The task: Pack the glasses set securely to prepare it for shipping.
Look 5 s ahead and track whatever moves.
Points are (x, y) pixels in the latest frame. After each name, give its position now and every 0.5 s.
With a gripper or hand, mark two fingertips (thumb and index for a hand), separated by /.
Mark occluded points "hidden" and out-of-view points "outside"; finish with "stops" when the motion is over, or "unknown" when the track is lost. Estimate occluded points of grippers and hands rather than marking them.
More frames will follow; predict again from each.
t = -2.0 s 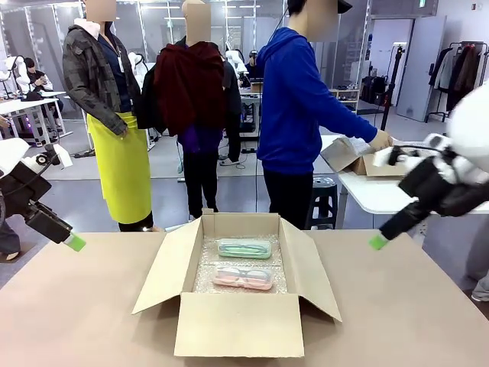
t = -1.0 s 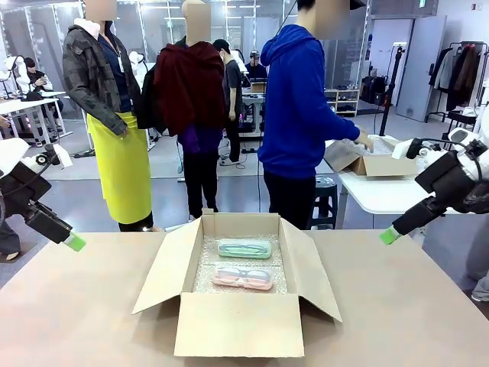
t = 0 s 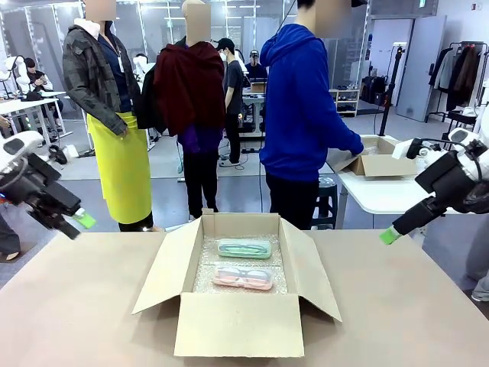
cardboard box holding glasses cases: (238, 284) (238, 284) (238, 284) (238, 284) (238, 284) (239, 284) (244, 284) (242, 284) (243, 284) (228, 288) (194, 288)
green glasses case: (244, 248) (244, 248) (244, 248) (244, 248) (244, 248) (245, 248) (247, 248) (247, 248) (246, 248) (238, 252) (214, 252)
pink glasses case: (243, 278) (243, 278) (243, 278) (243, 278) (243, 278) (244, 277) (247, 277) (247, 277) (248, 277) (237, 282) (208, 283)
hand on the left: (361, 151)/(364, 154) (364, 144)/(362, 151) (358, 157)/(358, 168) (360, 158)/(359, 167) (357, 158)/(355, 166) stops
robot's left gripper: (89, 227)/(75, 234) (124, 241)/(114, 259) (128, 247)/(120, 265) (129, 249)/(121, 267) (142, 254)/(135, 274) (160, 260)/(151, 278) (168, 272)/(167, 275) (160, 261)/(159, 267) (160, 262)/(160, 263) (160, 262)/(160, 263) (120, 264)/(120, 265)

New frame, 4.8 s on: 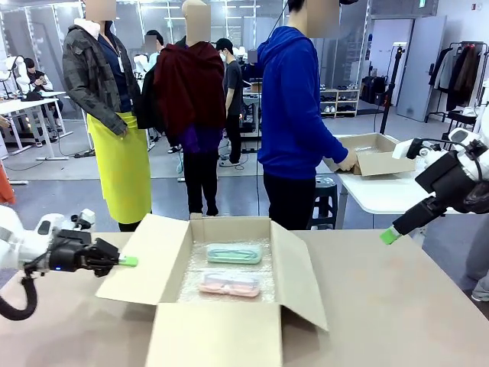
cardboard box holding glasses cases: (219, 290) (155, 285) (93, 281) (73, 281) (70, 282) stops
green glasses case: (234, 254) (185, 250) (131, 247) (115, 248) stops
pink glasses case: (230, 284) (175, 280) (115, 275) (98, 276) (95, 276) stops
cardboard box with only bubble wrap: (369, 155) (369, 155) (368, 154) (364, 152) (366, 143) (364, 127) (354, 120) (329, 152) (292, 195) (247, 245) (236, 261)
bubble wrap sheet: (367, 154) (367, 154) (367, 152) (365, 151) hidden hidden hidden hidden hidden (238, 247) (237, 250)
hand on the left: (356, 158)/(354, 167) (356, 158)/(354, 167) (355, 159)/(353, 167) (350, 157)/(347, 167) (342, 144)/(341, 153) (335, 127)/(333, 137) (321, 123)/(316, 133) (269, 156)/(271, 170) (234, 178)/(234, 188) (209, 192)/(201, 194) (200, 200)/(192, 202)
hand on the right: outside outside outside outside (332, 125)/(338, 123) outside outside (342, 142)/(349, 145) (319, 161)/(327, 163) (280, 192)/(289, 193) (278, 204)/(286, 206)
robot's left gripper: (142, 263)/(142, 264) (80, 259)/(80, 259) (13, 257)/(13, 258) outside outside outside outside outside outside (25, 212)/(35, 189) (30, 236)/(33, 211)

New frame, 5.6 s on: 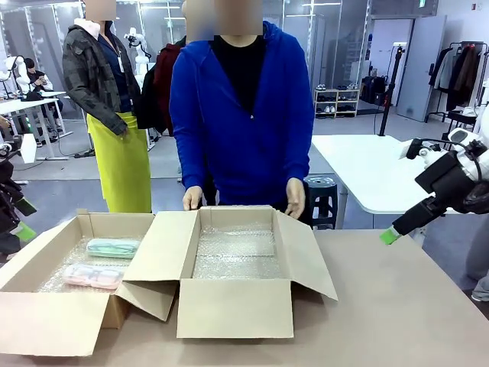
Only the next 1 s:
hand on the left: (194, 207)/(187, 211) (209, 216)/(203, 222) (251, 208)/(247, 219)
hand on the right: (287, 213)/(293, 218) (307, 200)/(310, 205) (305, 187)/(308, 192)

